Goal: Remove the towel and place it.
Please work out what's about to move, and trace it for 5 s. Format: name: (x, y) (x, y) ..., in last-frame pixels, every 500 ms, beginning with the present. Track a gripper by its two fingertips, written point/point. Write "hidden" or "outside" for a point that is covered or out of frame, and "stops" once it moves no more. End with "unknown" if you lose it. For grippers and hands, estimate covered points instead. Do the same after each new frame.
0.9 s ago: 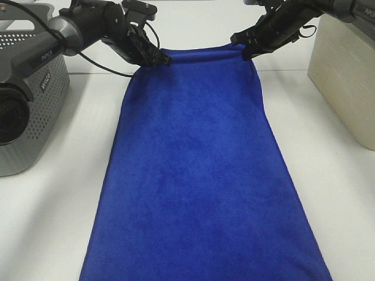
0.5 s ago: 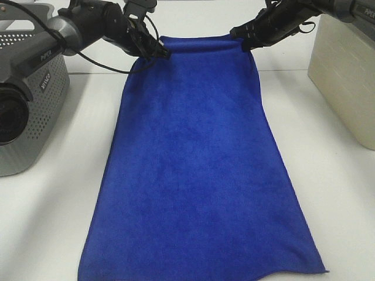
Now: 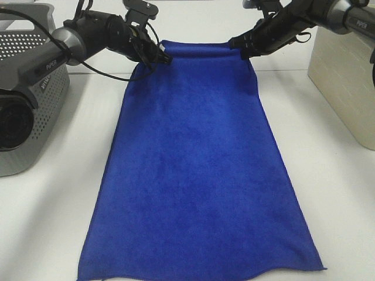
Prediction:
left gripper: (169, 61)/(172, 58) (169, 73)/(172, 69) (159, 69)/(163, 65) (151, 73)/(159, 67) (142, 69)/(149, 61) (91, 26)/(125, 29) outside outside outside outside outside
right gripper: (230, 44)/(239, 52) (228, 59)/(237, 65) (228, 57)/(235, 66) (229, 56)/(233, 67) (233, 47)/(253, 52) outside outside outside outside outside outside

